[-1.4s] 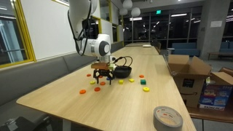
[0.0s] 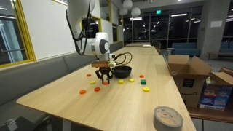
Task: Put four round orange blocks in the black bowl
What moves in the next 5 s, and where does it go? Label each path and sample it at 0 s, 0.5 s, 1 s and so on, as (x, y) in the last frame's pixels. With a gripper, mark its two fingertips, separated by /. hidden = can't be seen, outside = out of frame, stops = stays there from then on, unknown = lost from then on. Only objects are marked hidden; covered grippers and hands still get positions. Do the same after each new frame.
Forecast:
round orange block: (106, 83) (110, 77) (113, 71) (115, 67) (116, 68) hidden hidden hidden hidden hidden hidden
gripper: (109, 83)/(104, 83) (114, 77)/(109, 77) (118, 69)/(113, 70) (118, 66)/(113, 67) (119, 67)/(114, 68) (121, 69)/(116, 71) (125, 66)/(115, 69) (130, 60)/(119, 63) (130, 54)/(116, 56) (124, 50)/(107, 50) (124, 49)/(106, 48)

